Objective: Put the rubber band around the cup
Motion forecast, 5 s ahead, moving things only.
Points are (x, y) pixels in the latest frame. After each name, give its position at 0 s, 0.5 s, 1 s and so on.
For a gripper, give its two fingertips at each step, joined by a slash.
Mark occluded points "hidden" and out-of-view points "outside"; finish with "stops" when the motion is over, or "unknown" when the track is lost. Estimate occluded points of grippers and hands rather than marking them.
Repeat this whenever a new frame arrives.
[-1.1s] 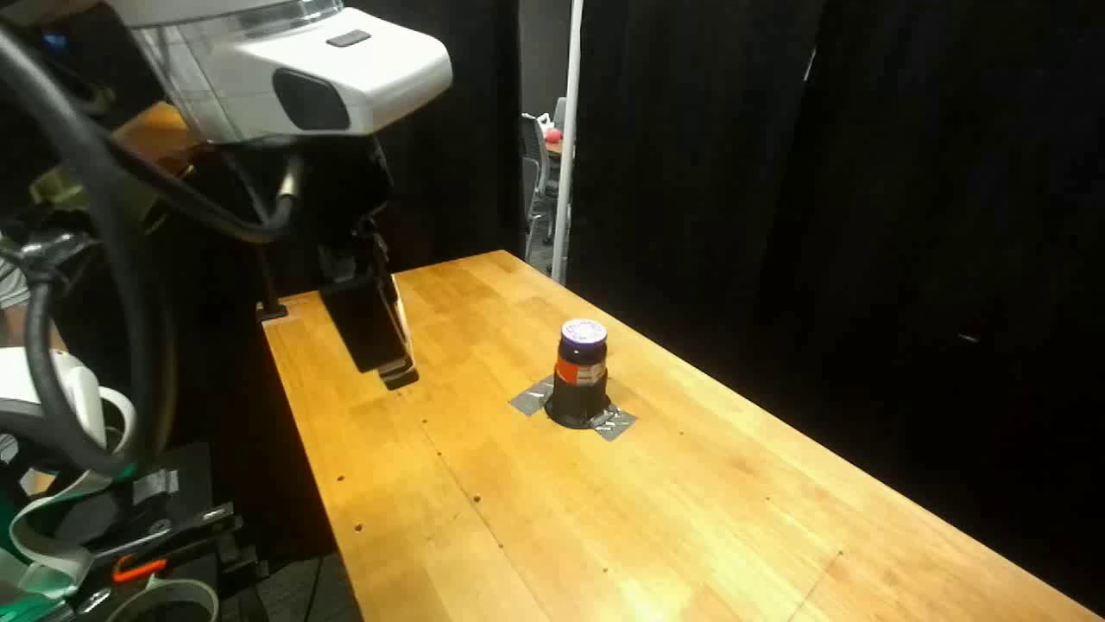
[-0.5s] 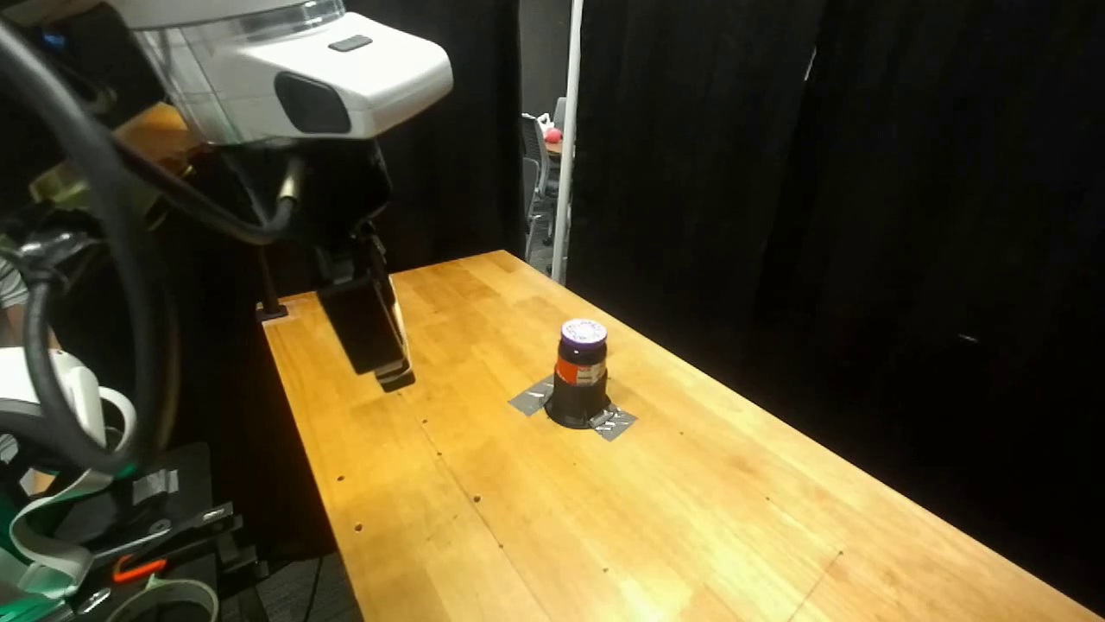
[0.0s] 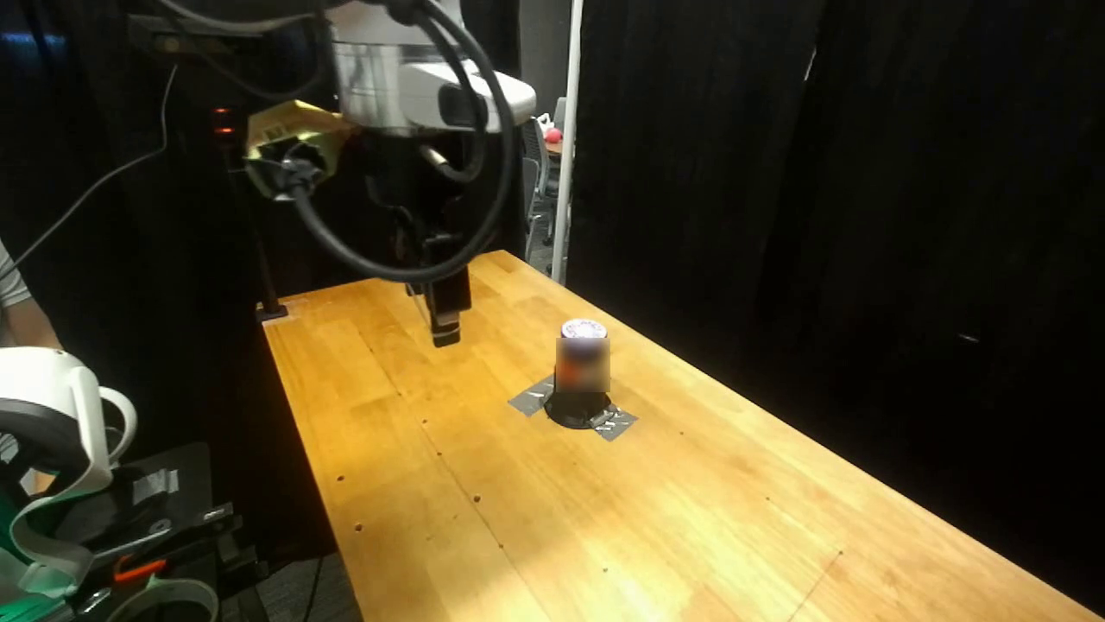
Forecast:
tan rubber band: (437, 297) (504, 293) (572, 289) (588, 302) (604, 314) (601, 331) (593, 340) (587, 342) (580, 351) (573, 360) (569, 367)
gripper: (445, 343)/(418, 296) (544, 330)/(505, 310) (594, 315)/(555, 297) (616, 323)/(577, 301) (625, 335)/(585, 311) (623, 350)/(584, 325) (612, 364)/(573, 338) (610, 359)/(572, 334) (587, 371)/(550, 345) (573, 386)/(537, 358) (566, 398)/(531, 368)

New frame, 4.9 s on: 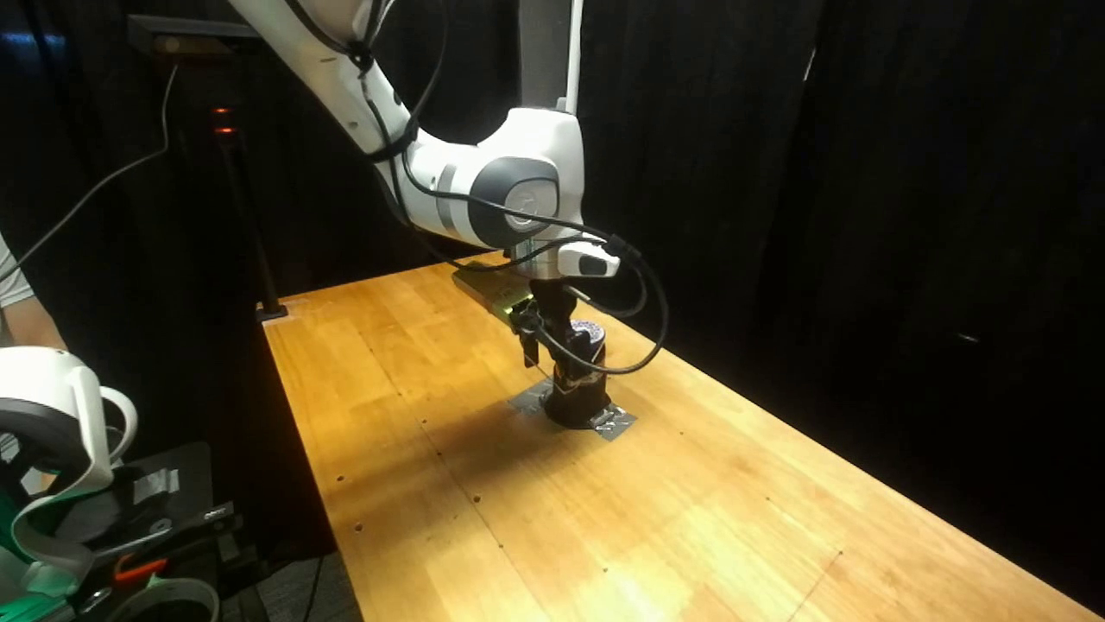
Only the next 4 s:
gripper: (567, 394)/(532, 365) (568, 401)/(533, 371) (575, 404)/(540, 373) (584, 405)/(550, 376) (579, 402)/(550, 376) (555, 393)/(544, 382) (561, 368)/(558, 365) (523, 351)/(522, 350) (524, 336)/(522, 334)

